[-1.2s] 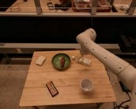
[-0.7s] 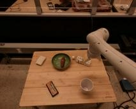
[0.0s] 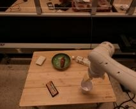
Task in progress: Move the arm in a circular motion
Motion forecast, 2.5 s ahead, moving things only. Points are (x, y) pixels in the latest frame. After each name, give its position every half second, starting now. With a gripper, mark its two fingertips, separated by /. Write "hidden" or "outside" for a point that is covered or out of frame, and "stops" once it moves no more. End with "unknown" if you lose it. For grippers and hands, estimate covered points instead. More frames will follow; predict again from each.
robot's right gripper: (102, 78)/(86, 81) (79, 81)/(64, 90) (65, 72)/(53, 81) (68, 60)/(57, 67) (83, 56)/(70, 61) (100, 65)/(85, 68)

